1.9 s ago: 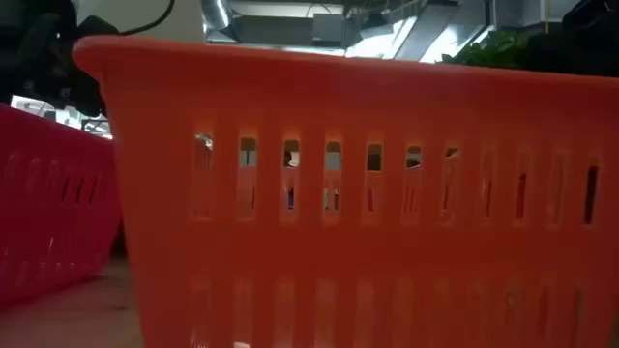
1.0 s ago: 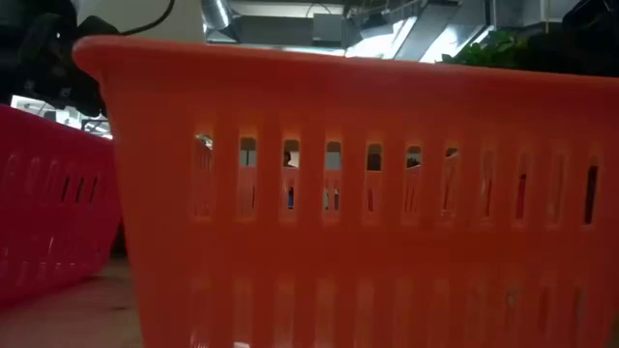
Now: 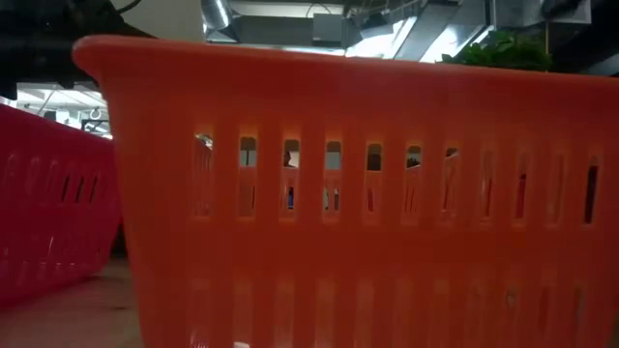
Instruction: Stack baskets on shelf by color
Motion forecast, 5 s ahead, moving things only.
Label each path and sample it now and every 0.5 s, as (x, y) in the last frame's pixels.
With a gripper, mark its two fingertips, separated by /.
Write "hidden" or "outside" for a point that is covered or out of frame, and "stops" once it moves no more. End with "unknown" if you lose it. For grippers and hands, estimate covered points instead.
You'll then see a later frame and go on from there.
right gripper: (544, 12)/(556, 15) outside outside outside (559, 34)/(587, 38) (553, 79)/(595, 84) (551, 105)/(595, 110) (549, 126)/(591, 130) (546, 150)/(585, 155) (564, 181)/(585, 185) (574, 184)/(581, 187)

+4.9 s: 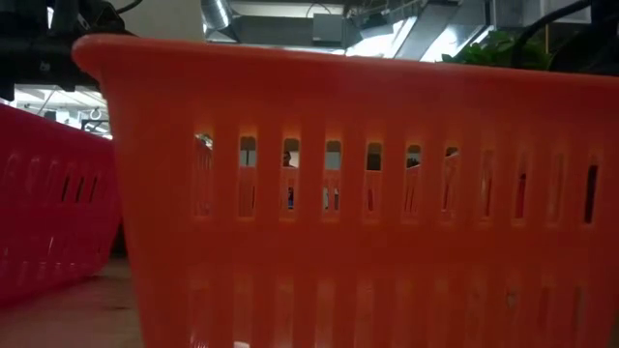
orange slotted basket: hidden hidden hidden (437, 35) (443, 64) hidden hidden hidden hidden hidden hidden
right gripper: (575, 189)/(583, 191) (566, 164)/(574, 167) (512, 105)/(516, 108) (459, 45)/(458, 49) (446, 54)/(444, 58) (453, 88)/(455, 91) (442, 82)/(455, 86) (459, 6)/(487, 23) outside outside outside

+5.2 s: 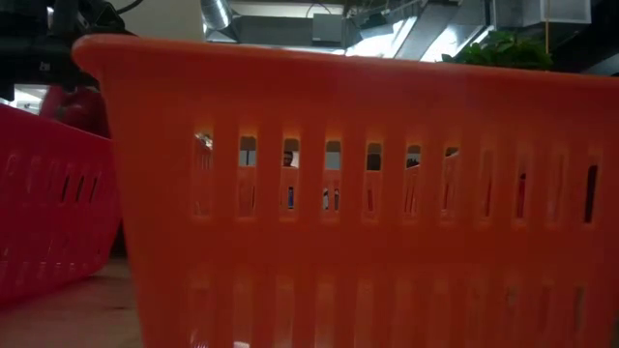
orange slotted basket: hidden hidden hidden hidden hidden hidden hidden (437, 2) (443, 43) (445, 74) hidden
right gripper: outside (585, 174)/(614, 179) outside outside outside outside outside outside (462, 55)/(459, 60) (463, 57)/(461, 62) (456, 37)/(470, 30)

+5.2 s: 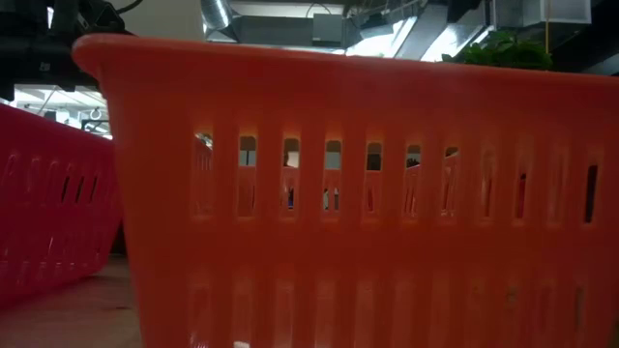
right gripper: (451, 22)/(475, 8) (486, 57)/(515, 50) (521, 91)/(555, 93) (556, 126)/(595, 135) (566, 137)/(600, 145) (575, 148)/(604, 155) (585, 159)/(609, 164) (578, 80)/(606, 85) (590, 34)/(614, 39) outside outside

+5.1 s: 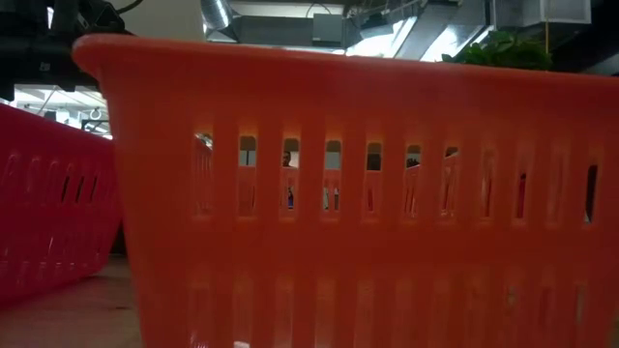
black slotted basket: hidden hidden hidden hidden (546, 41) (384, 11) (343, 49) hidden hidden hidden hidden
right gripper: outside outside outside outside (571, 53)/(578, 58) outside (360, 73)/(365, 77) (364, 84)/(369, 87) (369, 98)/(375, 100) (366, 93)/(385, 95) outside

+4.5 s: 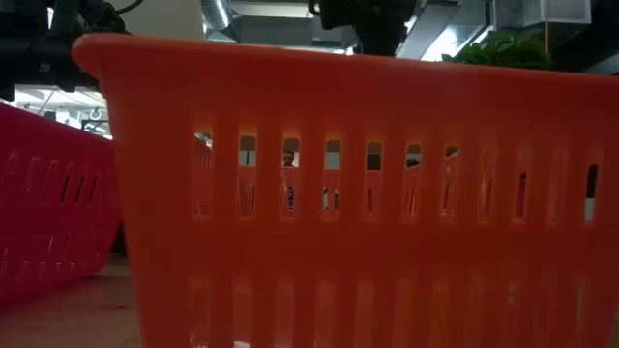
orange slotted basket: (372, 205) (372, 205) (372, 205) (372, 205) (433, 186) (481, 178) (484, 179) (484, 179) (484, 179) (522, 176) (522, 176)
black slotted basket: hidden hidden hidden hidden (215, 212) (218, 212) (219, 213) (219, 213) (220, 212) (232, 207) (215, 112)
left gripper: (169, 85)/(160, 89) (169, 85)/(160, 89) (120, 101)/(126, 97) (106, 147)/(121, 141) (157, 166)/(168, 158) (188, 90)/(195, 80) outside (99, 40)/(103, 32) (111, 65)/(117, 31) (109, 116)/(118, 60) (115, 128)/(120, 75)
right gripper: (366, 93)/(385, 95) outside outside (482, 75)/(493, 70) outside outside (314, 15)/(334, 24) (228, 94)/(252, 111) (238, 173)/(255, 188) (281, 224)/(286, 238) (259, 135)/(265, 150)

